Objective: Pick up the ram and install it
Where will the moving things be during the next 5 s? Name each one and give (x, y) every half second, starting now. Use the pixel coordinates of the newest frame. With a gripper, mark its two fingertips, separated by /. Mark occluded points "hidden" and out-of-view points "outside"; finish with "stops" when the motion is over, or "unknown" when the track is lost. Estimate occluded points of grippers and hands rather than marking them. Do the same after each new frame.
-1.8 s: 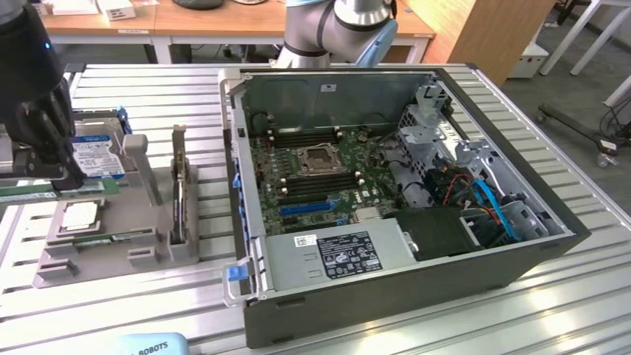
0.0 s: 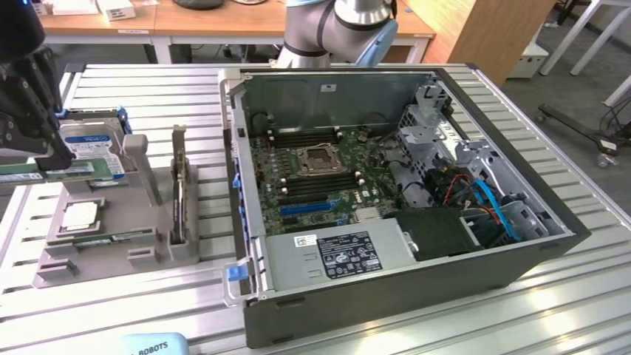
green RAM stick: (31, 172) (29, 170) (28, 169) (27, 168) (30, 167) (42, 167) (53, 166) (67, 165) (84, 164) (101, 162) (118, 161)
gripper: (62, 163)/(62, 164) (59, 159)/(59, 160) (58, 157)/(58, 158) (58, 157)/(58, 158) (60, 157)/(60, 158) (70, 156)/(70, 157) (82, 155)/(82, 156) (95, 154)/(95, 155) (110, 153)/(110, 154) (127, 152)/(127, 153) (147, 151)/(147, 152)

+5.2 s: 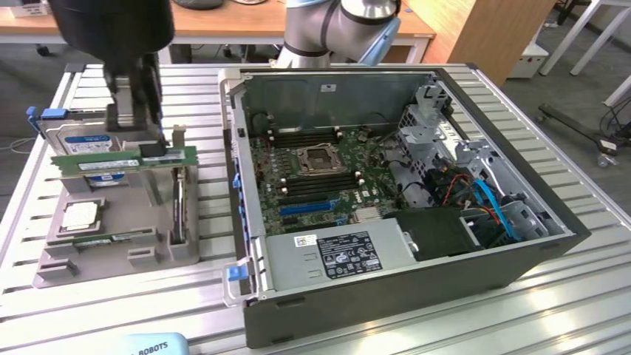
green RAM stick: (125, 161) (145, 159) (164, 158) (183, 157) (200, 155) (218, 154) (235, 152) (251, 151) (264, 150) (277, 149) (288, 148)
gripper: (155, 150)/(155, 151) (174, 149)/(174, 150) (193, 147)/(193, 148) (210, 146)/(210, 147) (229, 145)/(229, 145) (247, 143)/(247, 144) (261, 142)/(261, 143) (276, 141)/(276, 142) (289, 140)/(290, 141) (303, 139)/(303, 140) (314, 138)/(315, 139)

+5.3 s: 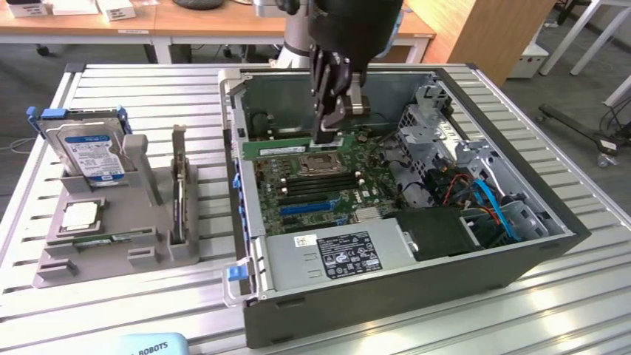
green RAM stick: (295, 147) (309, 146) (322, 145) (331, 144) (340, 143) (348, 142) (352, 142) (352, 141) (349, 136) (347, 130) (346, 126)
gripper: (321, 138)/(321, 138) (333, 137)/(333, 137) (346, 136)/(346, 136) (356, 135)/(356, 136) (365, 134)/(366, 135) (375, 133)/(375, 134) (376, 133)/(377, 134) (376, 132)/(376, 133) (373, 128)/(373, 128) (370, 122)/(370, 123) (367, 118)/(367, 118)

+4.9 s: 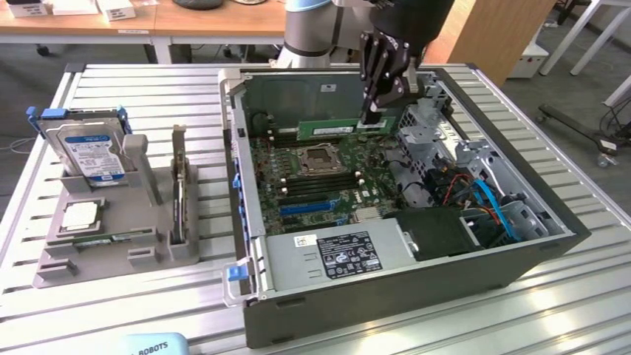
green RAM stick: (346, 127) (345, 124) (344, 122) (349, 122) (352, 122) (354, 121) (352, 117) (350, 112) stops
gripper: (367, 119)/(368, 119) (365, 115)/(365, 115) (364, 114)/(365, 114) (369, 114)/(369, 114) (375, 113)/(375, 114) (375, 113)/(376, 114) (373, 110)/(373, 111) (369, 104)/(370, 105) (366, 99)/(366, 100) stops

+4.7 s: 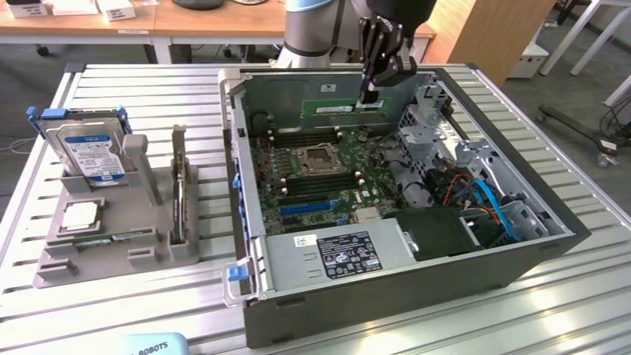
green RAM stick: (347, 107) (346, 110) (345, 112) (344, 116) (343, 119) (342, 120) (342, 121) stops
gripper: (366, 99)/(366, 99) (365, 100)/(365, 101) (364, 103)/(364, 104) (363, 107)/(363, 108) (361, 111)/(362, 112) (361, 112)/(362, 113) stops

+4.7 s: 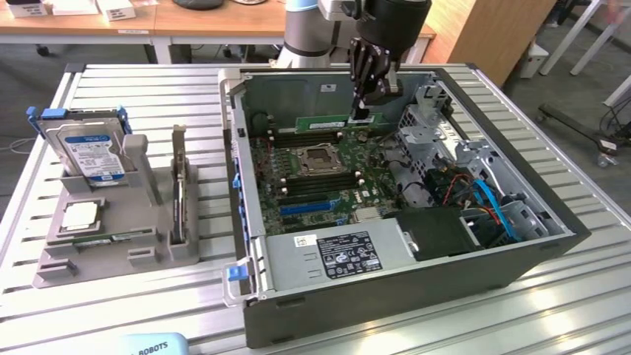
green RAM stick: (338, 123) (338, 124) (337, 125) (337, 127) (335, 131) (334, 136) (332, 140) (332, 143) (331, 146) (330, 150) (329, 153)
gripper: (357, 115)/(358, 115) (357, 115)/(358, 115) (357, 115)/(358, 116) (356, 118)/(357, 119) (355, 123)/(355, 124) (354, 128)/(354, 128) (353, 132)/(353, 132) (351, 136)/(352, 136) (350, 139)/(351, 140) (349, 142)/(350, 143) (349, 145)/(349, 146)

